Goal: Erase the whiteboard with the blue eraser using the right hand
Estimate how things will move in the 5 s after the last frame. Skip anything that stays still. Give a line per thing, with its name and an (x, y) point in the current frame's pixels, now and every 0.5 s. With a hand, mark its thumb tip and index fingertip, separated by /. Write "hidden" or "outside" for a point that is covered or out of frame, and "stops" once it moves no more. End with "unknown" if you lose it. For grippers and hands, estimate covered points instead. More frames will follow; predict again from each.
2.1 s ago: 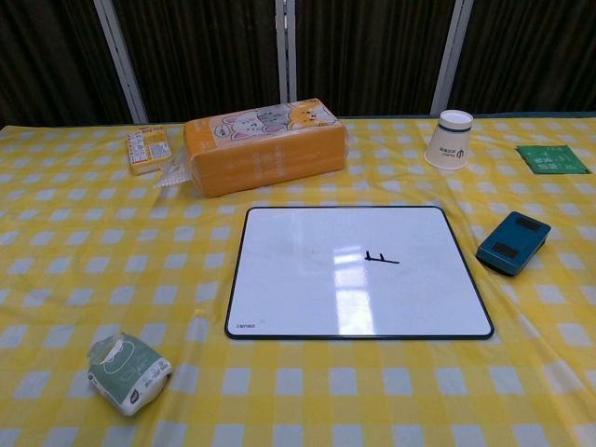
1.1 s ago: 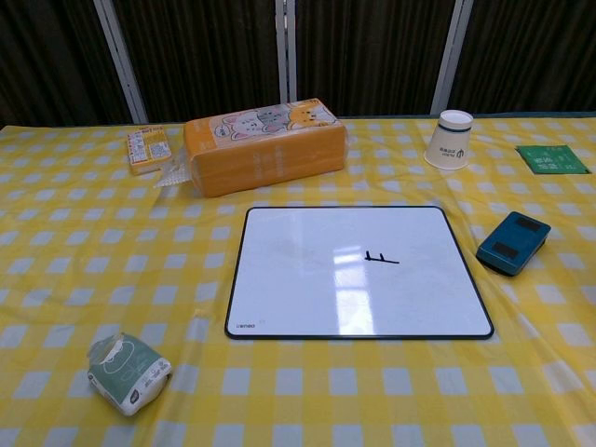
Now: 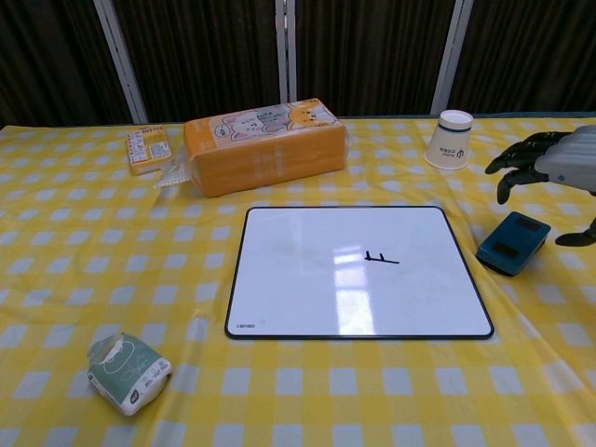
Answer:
blue eraser: (513, 244) (513, 244) (513, 244) (515, 245) (513, 241) (494, 225) (449, 226) (388, 254) (342, 277) (341, 277) (353, 268)
right robot hand: (558, 241)/(502, 201) (551, 250)/(488, 209) (543, 260)/(488, 226) (537, 264)/(490, 233) (529, 259)/(493, 231) (509, 243)/(478, 213) (462, 244)/(433, 210) (402, 271)/(371, 237) (359, 293)/(326, 262) (355, 293)/(323, 263) (366, 285)/(334, 255)

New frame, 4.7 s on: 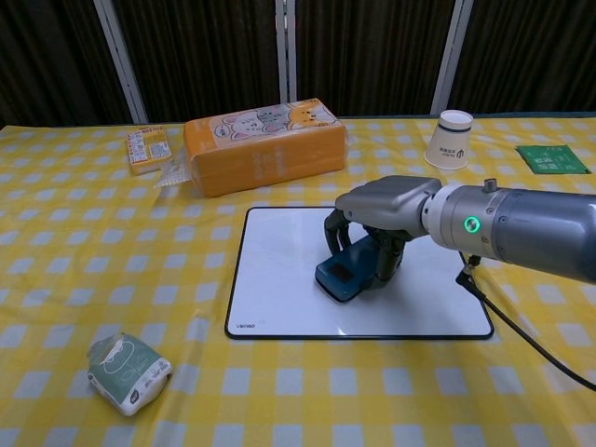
blue eraser: (356, 267) (351, 269) (345, 274) (350, 271) (382, 250) (347, 276) (326, 295) (338, 278) (372, 251) (413, 229) (409, 229)
right robot hand: (369, 284)/(337, 254) (364, 286)/(332, 256) (358, 291)/(327, 260) (362, 288)/(331, 257) (390, 266)/(362, 236) (360, 293)/(328, 262) (338, 316)/(307, 281) (349, 295)/(318, 264) (379, 268)/(352, 237) (418, 248)/(393, 216) (415, 248)/(390, 215)

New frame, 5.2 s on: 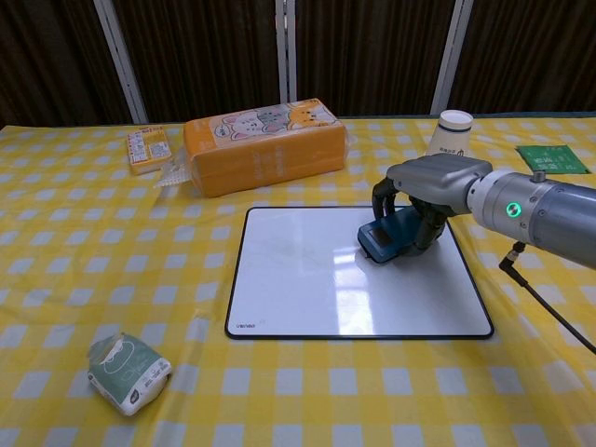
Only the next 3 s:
blue eraser: (399, 234) (353, 247) (359, 247) (399, 228) (434, 199) (468, 193) (535, 220)
right robot hand: (405, 252)/(380, 220) (359, 267)/(333, 233) (363, 267)/(339, 233) (402, 248)/(380, 214) (435, 219)/(416, 185) (470, 214)/(452, 179) (535, 242)/(517, 204)

